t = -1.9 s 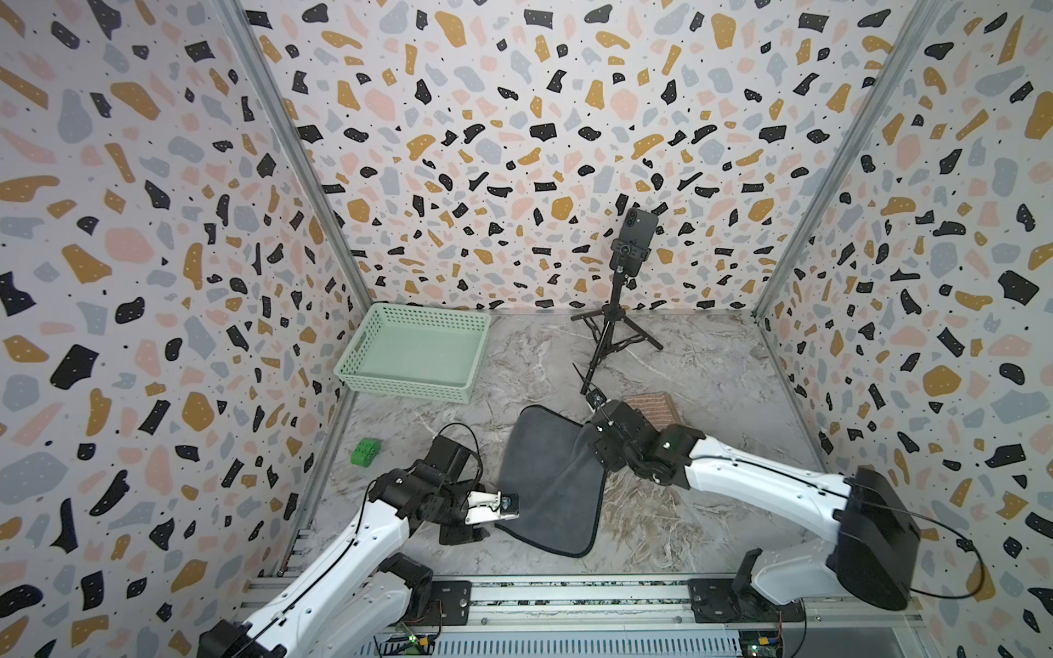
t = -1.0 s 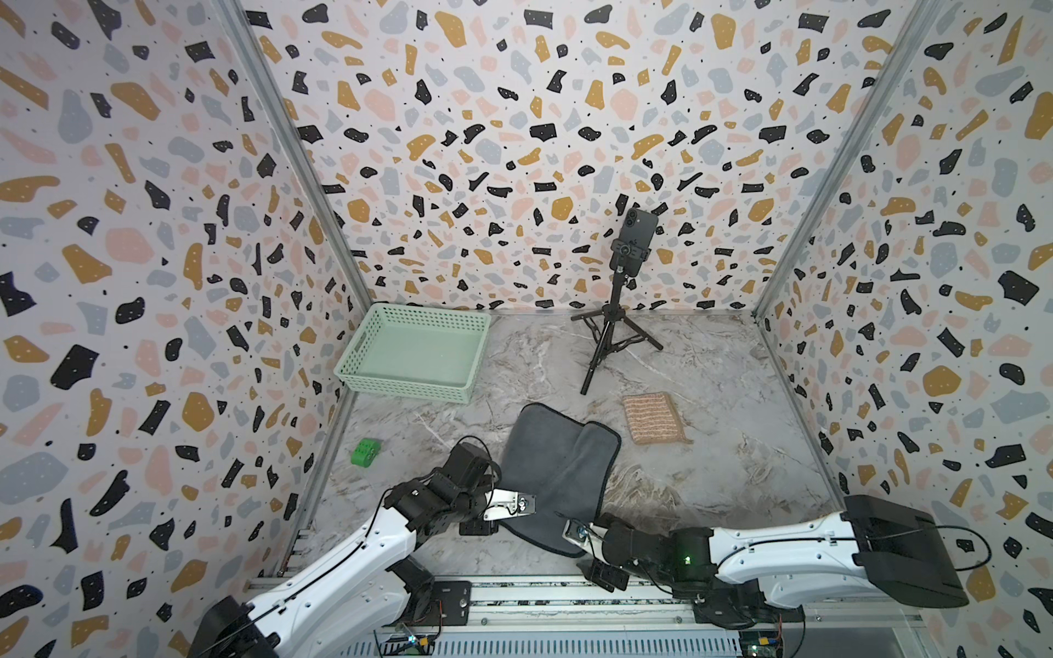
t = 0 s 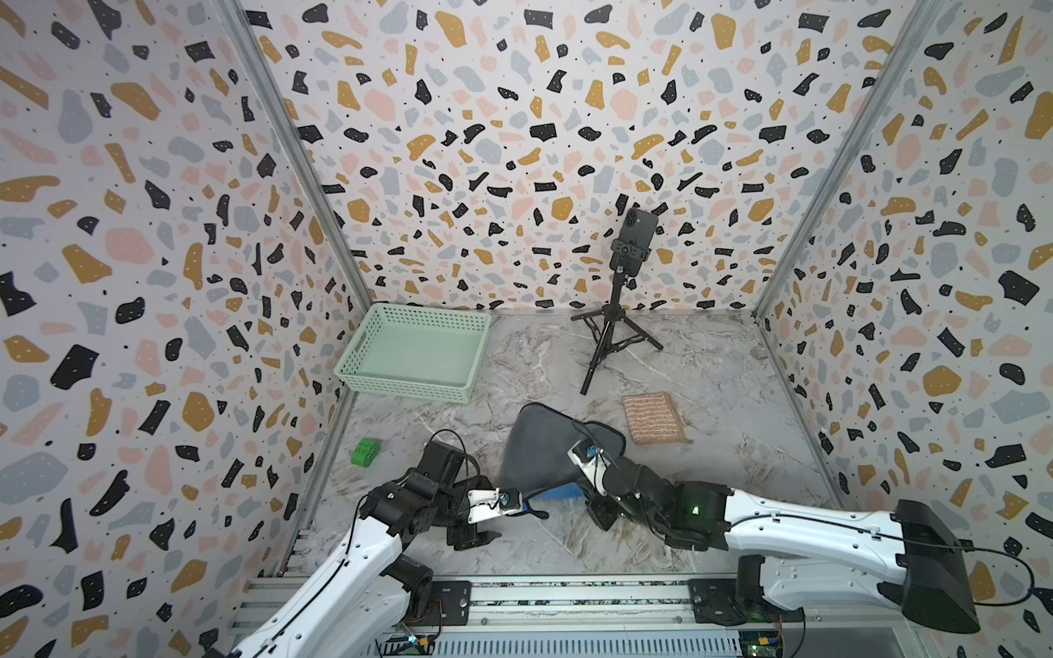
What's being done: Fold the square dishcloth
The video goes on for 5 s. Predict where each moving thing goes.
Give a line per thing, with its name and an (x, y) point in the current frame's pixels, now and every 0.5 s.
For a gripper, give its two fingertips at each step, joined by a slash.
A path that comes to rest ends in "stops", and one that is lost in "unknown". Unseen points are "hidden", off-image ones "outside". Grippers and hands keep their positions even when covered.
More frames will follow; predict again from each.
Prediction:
blue and grey dishcloth: (556, 456) (559, 450) (566, 449) (568, 448) (570, 446) (574, 439) (571, 431) (555, 393) (551, 408) (544, 502) (543, 500)
robot's left gripper: (497, 497)/(499, 535) (523, 461)/(532, 497) (516, 436)/(526, 466) (499, 436)/(506, 464) (504, 465)/(507, 479) (501, 428)/(501, 428) (484, 408)/(484, 409) (495, 341)/(495, 342) (479, 426)/(480, 426) (466, 537)/(466, 537) (477, 497)/(477, 497)
robot's right gripper: (579, 482)/(579, 482) (589, 442)/(589, 442) (594, 431)/(594, 431) (598, 433)/(598, 433) (605, 432)/(605, 432) (610, 425)/(610, 425) (615, 396)/(616, 396) (610, 338)/(610, 338) (606, 425)/(606, 425) (597, 530)/(597, 530) (597, 496)/(597, 496)

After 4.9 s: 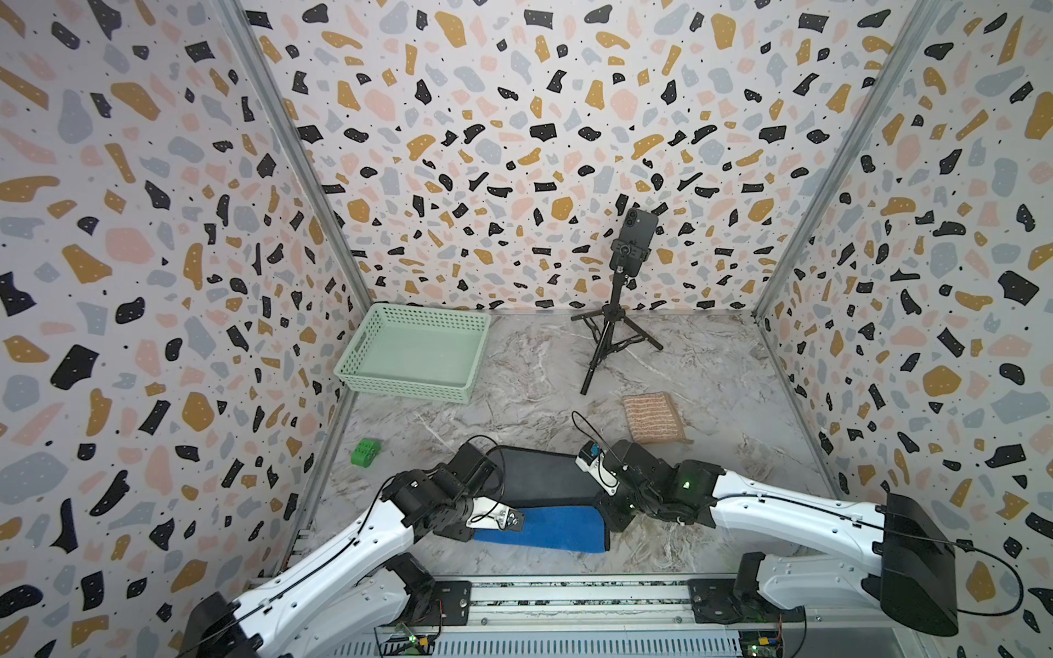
blue and grey dishcloth: (543, 502) (541, 495) (541, 487) (541, 480) (540, 479) (541, 478) (545, 475) (549, 473) (554, 477) (554, 482) (553, 487)
robot's left gripper: (473, 507)/(473, 507) (487, 460)/(487, 460) (493, 447)/(493, 447) (498, 426)/(498, 443) (489, 404)/(494, 431) (482, 451)/(486, 477) (484, 438)/(488, 462) (481, 426)/(490, 455) (481, 457)/(488, 482) (495, 421)/(501, 444) (520, 397)/(526, 421)
robot's right gripper: (595, 503)/(595, 503) (600, 479)/(600, 479) (598, 462)/(599, 462) (597, 457)/(601, 455) (597, 446)/(607, 440) (592, 491)/(593, 491) (594, 503)/(595, 503) (583, 461)/(590, 459) (593, 477)/(596, 476) (593, 506)/(593, 506) (578, 531)/(580, 530)

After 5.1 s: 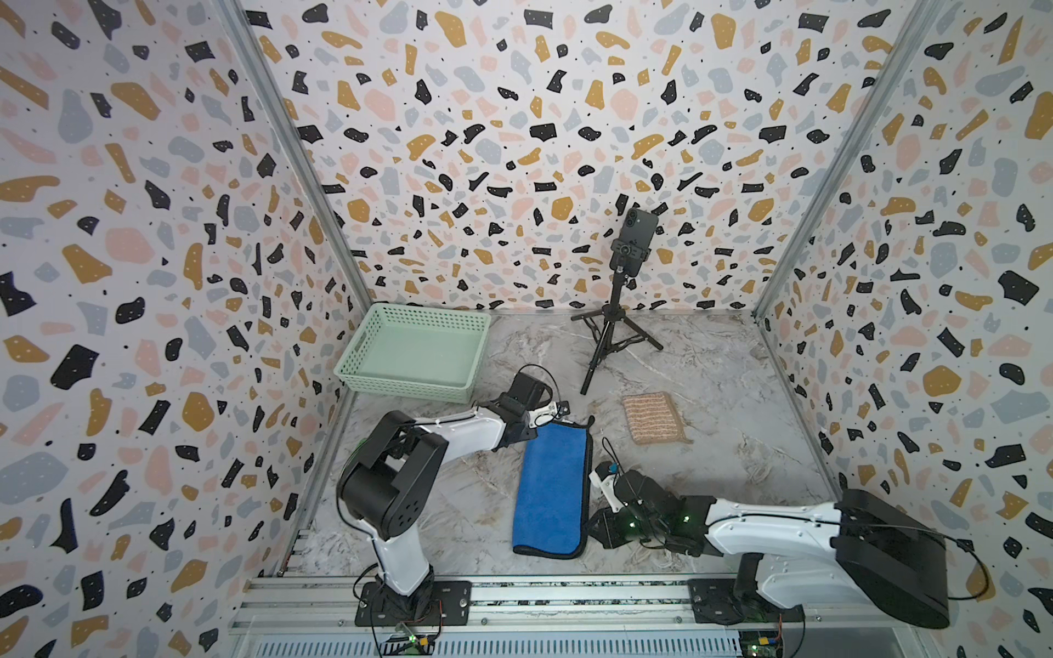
robot's left gripper: (519, 400)/(525, 425) (506, 430)/(511, 457) (510, 517)/(510, 519) (521, 512)/(521, 512) (514, 509)/(513, 518) (517, 515)/(517, 519) (512, 528)/(509, 538) (527, 529)/(520, 551) (530, 532)/(526, 546) (526, 535)/(526, 536) (514, 536)/(514, 537)
robot's right gripper: (585, 527)/(589, 526) (563, 444)/(566, 443) (543, 427)/(543, 427) (533, 414)/(534, 414) (530, 418)/(530, 418) (542, 423)/(542, 423) (552, 443)/(553, 443) (555, 443)/(556, 443) (556, 444)/(557, 444) (562, 449)/(562, 448) (550, 457)/(550, 457)

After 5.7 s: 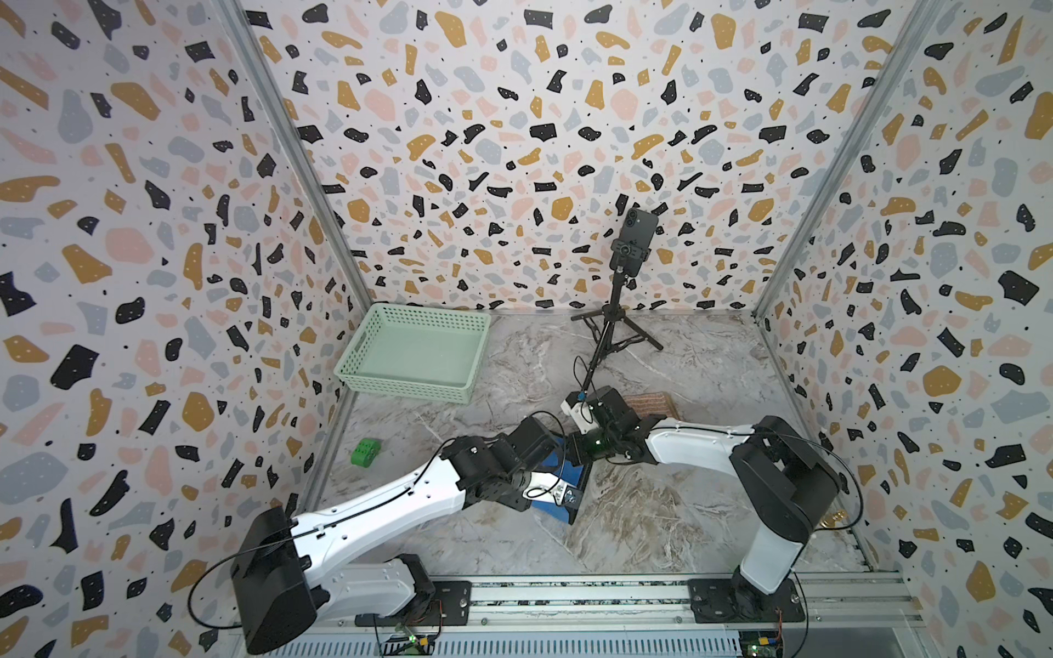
robot's left gripper: (533, 476)/(532, 477) (542, 453)/(542, 454) (548, 440)/(547, 441) (547, 400)/(545, 433) (543, 425)/(544, 431) (536, 414)/(541, 432) (525, 443)/(532, 469) (514, 456)/(520, 484) (476, 433)/(493, 465) (457, 454)/(479, 483) (434, 429)/(470, 449)
robot's right gripper: (558, 455)/(558, 455) (564, 454)/(564, 454) (596, 439)/(596, 439) (598, 436)/(598, 436) (580, 461)/(580, 461) (578, 467)/(578, 467) (567, 489)/(567, 489) (565, 476)/(565, 476) (528, 440)/(528, 440) (525, 435)/(525, 435) (519, 445)/(522, 444)

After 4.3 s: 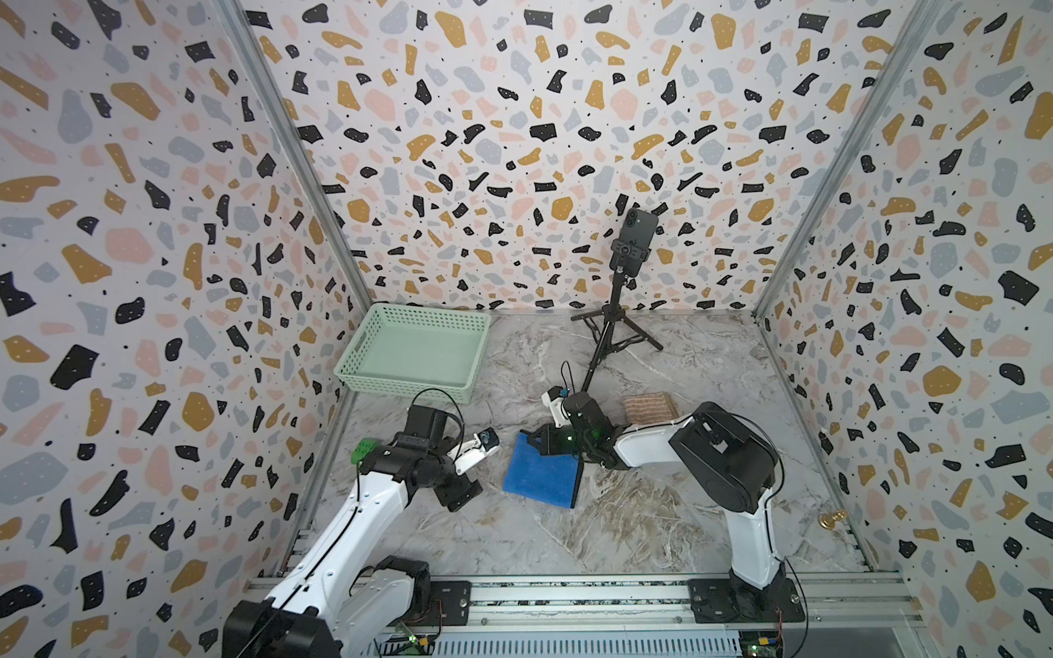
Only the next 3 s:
robot's left gripper: (462, 460)/(480, 491) (437, 430)/(471, 455) (433, 421)/(471, 438) (435, 421)/(473, 436) (431, 404)/(470, 412) (434, 413)/(472, 419) (430, 404)/(469, 408)
robot's right gripper: (528, 439)/(528, 439) (521, 441)/(521, 441) (507, 467)/(512, 464) (507, 483)/(527, 469) (646, 381)/(691, 377) (709, 424)/(754, 430) (698, 409)/(740, 410)

